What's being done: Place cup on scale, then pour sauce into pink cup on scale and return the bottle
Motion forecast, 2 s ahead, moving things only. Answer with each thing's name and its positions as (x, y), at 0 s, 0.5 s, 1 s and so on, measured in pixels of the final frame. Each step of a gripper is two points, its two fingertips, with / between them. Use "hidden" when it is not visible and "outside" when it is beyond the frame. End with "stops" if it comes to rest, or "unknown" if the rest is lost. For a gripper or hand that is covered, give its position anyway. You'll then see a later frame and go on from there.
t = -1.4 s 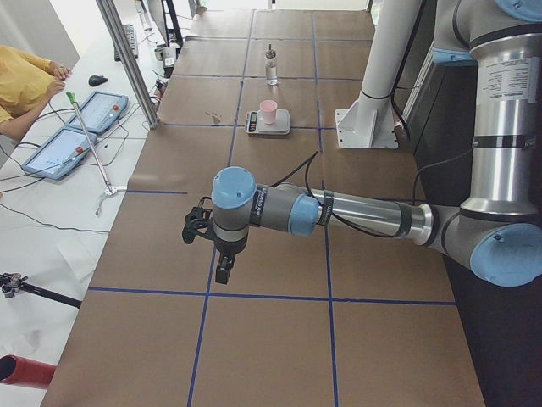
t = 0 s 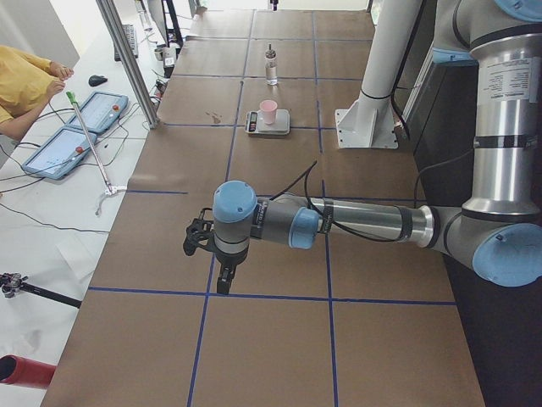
robot's left gripper: (226, 288)/(235, 259) (232, 299)/(239, 268) (236, 302)/(242, 272) stops

